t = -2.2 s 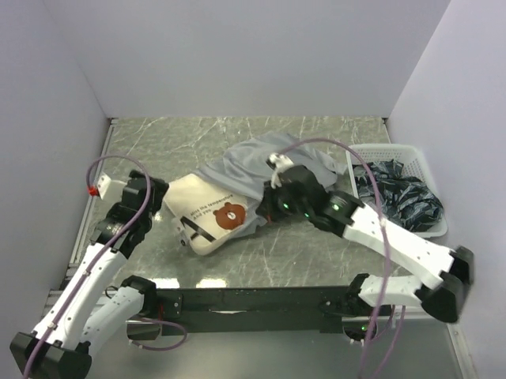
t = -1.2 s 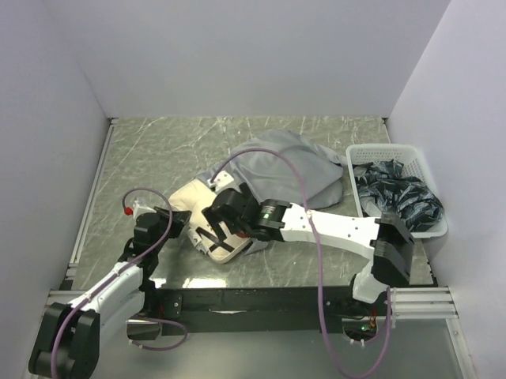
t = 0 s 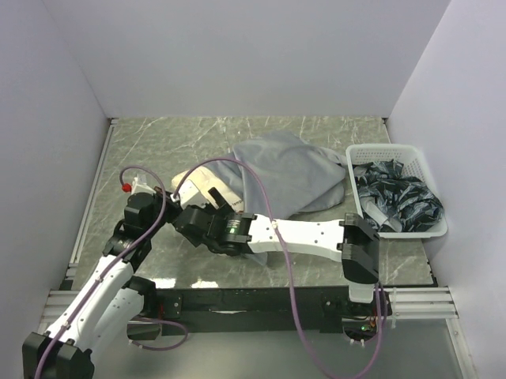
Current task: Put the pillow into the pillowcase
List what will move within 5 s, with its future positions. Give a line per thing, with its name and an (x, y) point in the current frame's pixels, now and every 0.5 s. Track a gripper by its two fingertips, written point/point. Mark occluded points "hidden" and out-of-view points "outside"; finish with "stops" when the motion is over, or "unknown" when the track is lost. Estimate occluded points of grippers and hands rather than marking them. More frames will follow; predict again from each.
cream pillow with bear print: (229, 197) (240, 190) (249, 184) (251, 181) (252, 177) (248, 169) (241, 171) (240, 172) (235, 170) (223, 157) (217, 145)
grey pillowcase: (278, 182) (280, 182) (282, 183) (280, 182) (277, 181) (263, 176) (255, 173) (259, 171) (258, 165) (247, 156) (240, 151)
robot's left gripper: (194, 197)/(194, 197) (197, 197)/(197, 197) (177, 183)/(181, 174) (200, 206)/(209, 196) (222, 184)/(225, 182) (196, 132)/(196, 132) (193, 134)/(193, 134) (195, 134)/(195, 134) (195, 131)/(195, 131) (193, 88)/(193, 88) (194, 68)/(194, 68)
robot's right gripper: (196, 226)/(219, 207) (218, 209)/(218, 209) (242, 191)/(242, 191) (245, 191)/(245, 191) (246, 181)/(246, 181) (243, 169)/(243, 169) (227, 174)/(252, 167) (239, 177)/(258, 174) (251, 163)/(251, 163) (233, 114)/(233, 114) (265, 87)/(265, 87)

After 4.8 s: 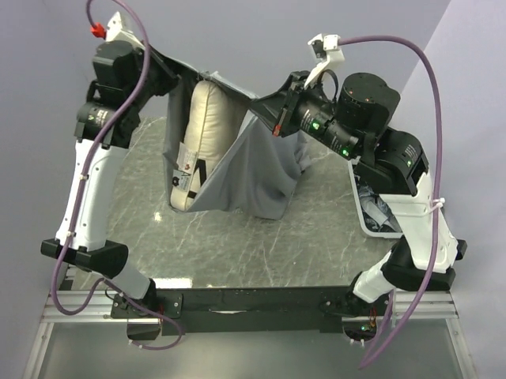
cream pillow with bear print: (218, 148) (215, 142) (225, 152) (246, 176) (249, 178) (249, 176) (248, 158) (242, 128) (238, 136) (251, 134) (255, 146)
grey pillowcase: (239, 150) (241, 152) (254, 159) (272, 169) (275, 169) (275, 168) (266, 156) (237, 131) (234, 125) (247, 117) (252, 129)
robot's left gripper: (184, 65)/(184, 65) (180, 78)/(188, 69) (138, 100)/(153, 81) (170, 161)/(178, 150) (191, 198)/(198, 187) (210, 197)/(216, 189) (217, 164)/(217, 164) (192, 52)/(192, 52) (165, 49)/(165, 49) (153, 80)/(153, 80) (166, 48)/(166, 48)
robot's right gripper: (251, 102)/(251, 102) (243, 86)/(243, 86) (257, 86)/(257, 86) (259, 97)/(259, 97) (260, 96)/(260, 96) (261, 97)/(261, 97) (264, 91)/(264, 91) (276, 69)/(276, 69) (320, 15)/(320, 15) (255, 19)/(255, 19) (270, 29)/(270, 29)

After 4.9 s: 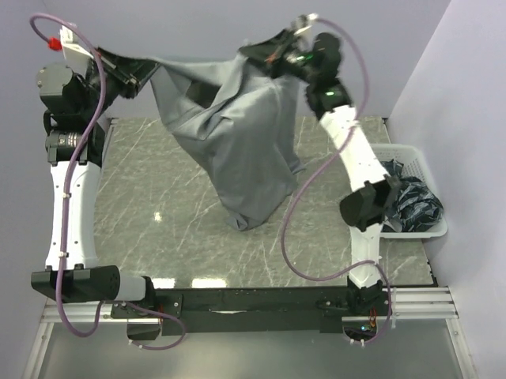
cream pillow with bear print: (245, 142) (284, 156) hidden hidden hidden hidden hidden (249, 162) (256, 160) stops
grey pillowcase: (239, 130) (291, 123) (297, 132) (252, 178) (229, 203) (255, 198) (258, 187) (248, 167) (256, 164) stops
robot's left gripper: (159, 60)/(159, 60) (236, 52)/(236, 52) (212, 57)/(212, 57) (135, 173)/(135, 173) (170, 200)/(170, 200) (212, 202)/(212, 202) (206, 204)/(206, 204) (203, 227)/(203, 227) (199, 228)/(213, 214) (183, 215)/(197, 205) (193, 205)/(206, 197)
robot's right gripper: (240, 50)/(240, 50) outside outside (174, 97)/(174, 97) (187, 187)/(202, 189) (240, 209)/(264, 210) (273, 218)/(289, 224) (292, 159)/(308, 168) (261, 194)/(280, 198) (234, 227)/(252, 229) (225, 229)/(242, 231)

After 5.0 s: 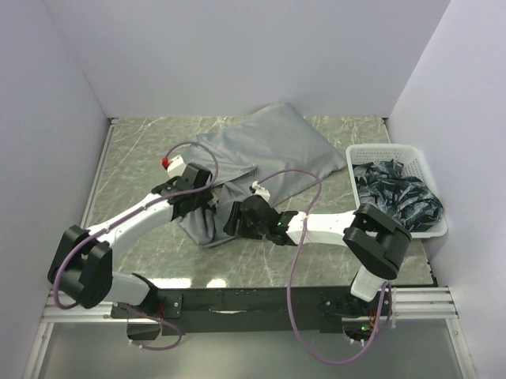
grey pillowcase: (257, 167) (253, 168) (244, 168) (233, 177) (232, 178) (232, 178) (232, 177) (230, 177) stops
robot's left gripper: (193, 202)/(206, 195) (184, 181)/(185, 180) (136, 173)/(136, 173) (119, 170)/(119, 170) (109, 172)/(117, 153) (124, 170)/(133, 152) (136, 172)/(136, 172) (128, 166)/(128, 166) (110, 162)/(122, 141) (154, 143)/(175, 123) (202, 208)/(229, 202)
robot's right gripper: (225, 229)/(242, 232) (232, 232)/(232, 232) (232, 252)/(232, 252) (185, 280)/(198, 271) (214, 250)/(231, 243) (176, 254)/(191, 247) (183, 264)/(183, 264) (189, 280)/(189, 280) (209, 230)/(229, 222) (257, 193)/(283, 193) (274, 207)/(300, 209)

